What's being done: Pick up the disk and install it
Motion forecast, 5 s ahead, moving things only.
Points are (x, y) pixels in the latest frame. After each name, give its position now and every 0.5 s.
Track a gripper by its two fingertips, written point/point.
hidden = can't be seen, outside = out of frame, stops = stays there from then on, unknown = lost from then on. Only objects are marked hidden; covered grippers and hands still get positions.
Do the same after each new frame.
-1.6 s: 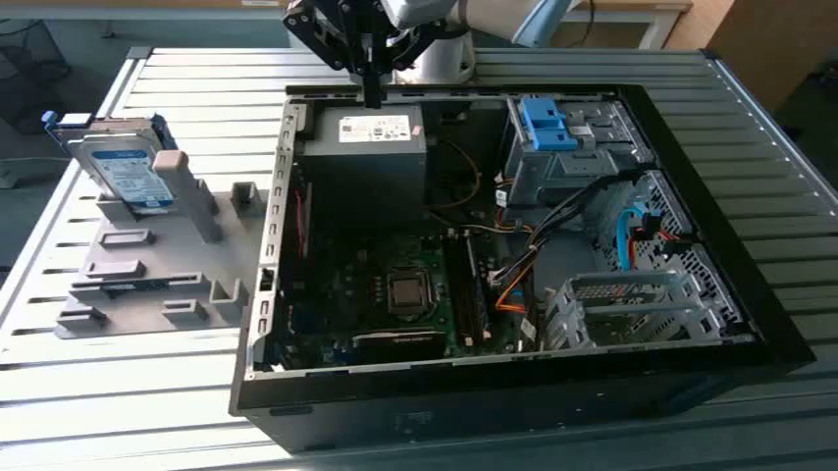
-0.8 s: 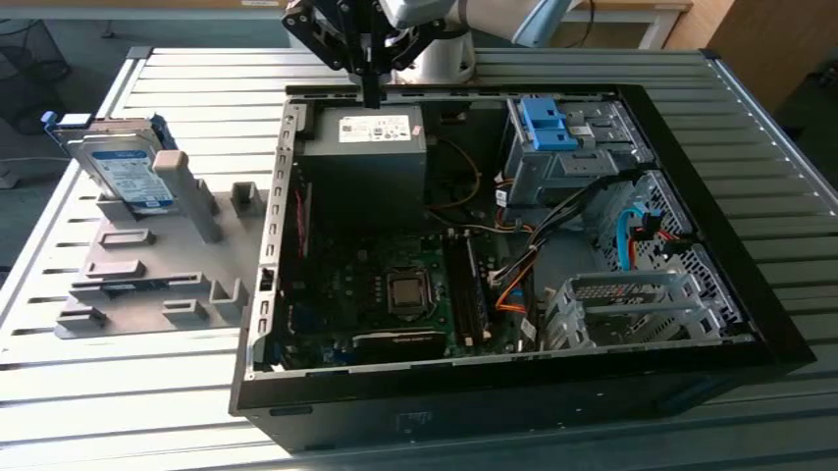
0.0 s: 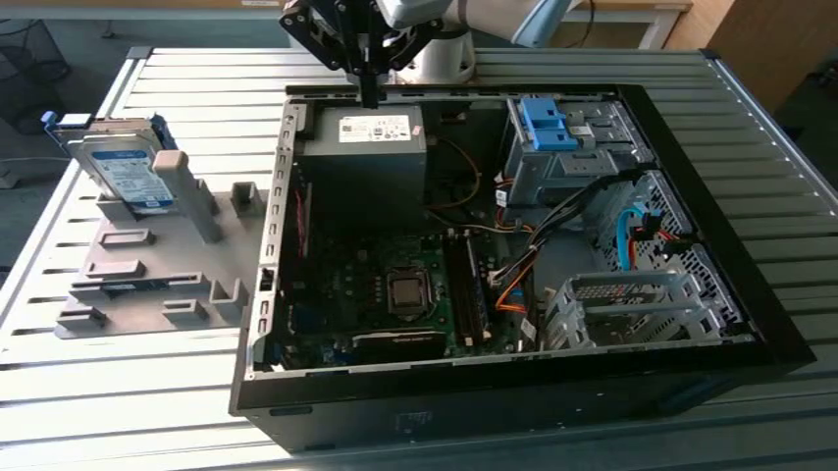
gripper: (379, 105)/(378, 105) (378, 105)/(377, 105) (376, 105)/(376, 105) (375, 105)/(374, 105) (370, 105)/(370, 105) (366, 105)/(365, 105) (363, 105)/(363, 105) stops

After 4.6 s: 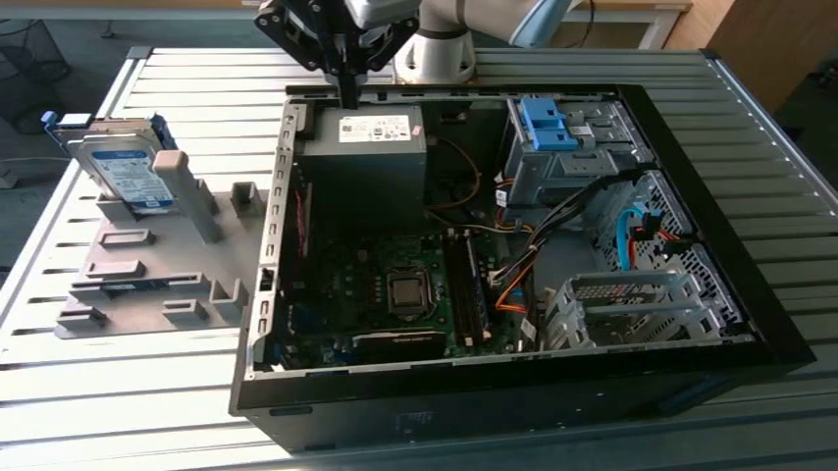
gripper: (359, 105)/(359, 105) (358, 105)/(358, 105) (357, 106)/(356, 106) (355, 106)/(355, 106) (354, 106)/(353, 106) (352, 106)/(351, 106) (349, 106)/(349, 106) (347, 106)/(347, 106) (345, 106)/(344, 106) (341, 106)/(341, 106) (335, 106)/(334, 106)

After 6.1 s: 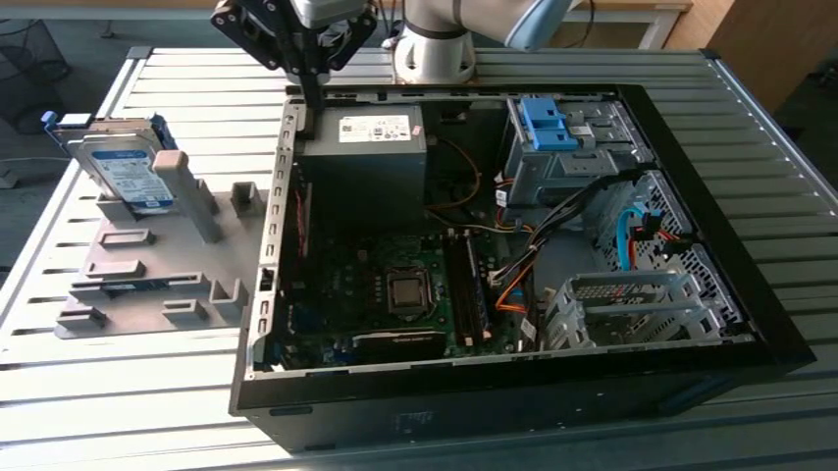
gripper: (325, 105)/(325, 105) (321, 104)/(321, 104) (316, 104)/(316, 104) (312, 104)/(311, 104) (310, 105)/(309, 105) (309, 105)/(309, 105) (307, 105)/(306, 105) (304, 105)/(303, 105) (300, 105)/(299, 105) (295, 104)/(294, 104) (290, 104)/(289, 104)

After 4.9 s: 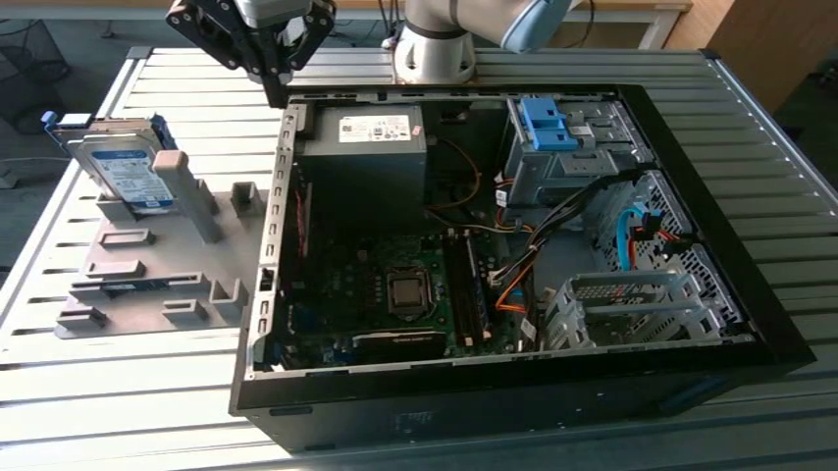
gripper: (291, 104)/(290, 104) (287, 104)/(286, 104) (284, 104)/(283, 104) (281, 104)/(280, 104) (278, 105)/(277, 105) (272, 105)/(271, 105) (269, 105)/(269, 105) (268, 105)/(267, 105) (266, 106)/(266, 105) (264, 106)/(264, 106) (257, 103)/(257, 103)

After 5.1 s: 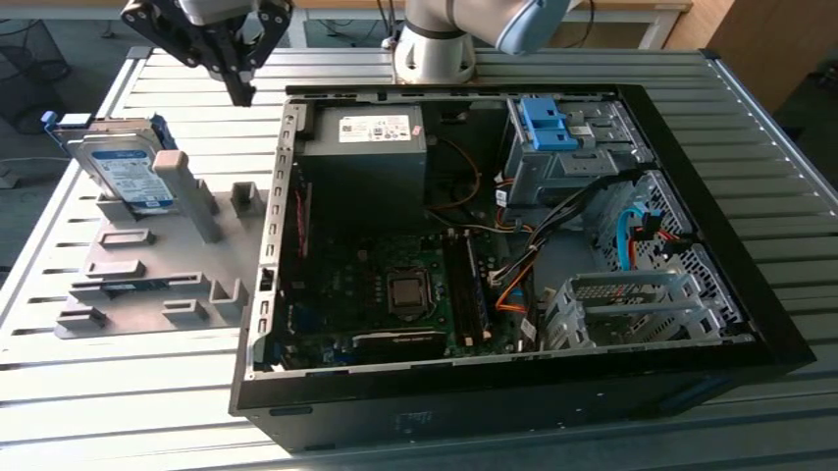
gripper: (255, 103)/(254, 103) (243, 100)/(243, 100) (237, 99)/(236, 99) (236, 99)/(235, 99) (235, 99)/(234, 99) (231, 99)/(230, 99) (226, 99)/(225, 99) (222, 98)/(221, 98) (215, 96)/(214, 96) stops

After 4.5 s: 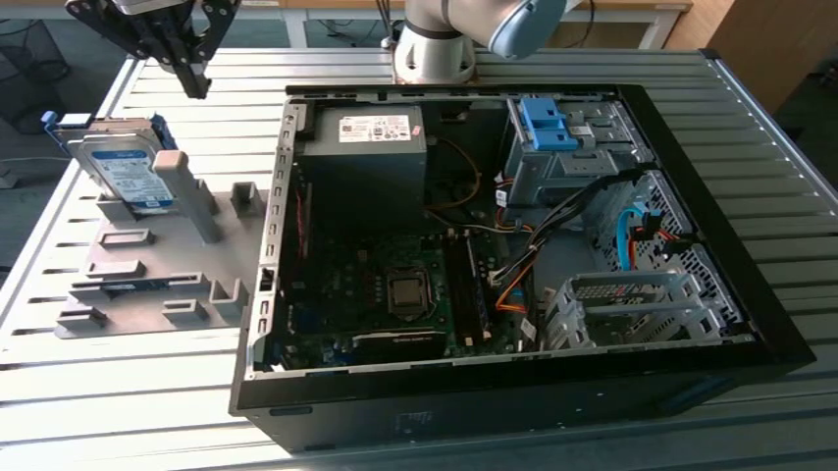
gripper: (210, 95)/(209, 95) (209, 95)/(209, 95) (208, 95)/(207, 95) (202, 94)/(202, 94) (193, 92)/(193, 92) (176, 88)/(176, 88) (157, 88)/(157, 88) (139, 90)/(139, 90) (125, 91)/(125, 91) (124, 91)/(123, 91) (110, 92)/(109, 92)

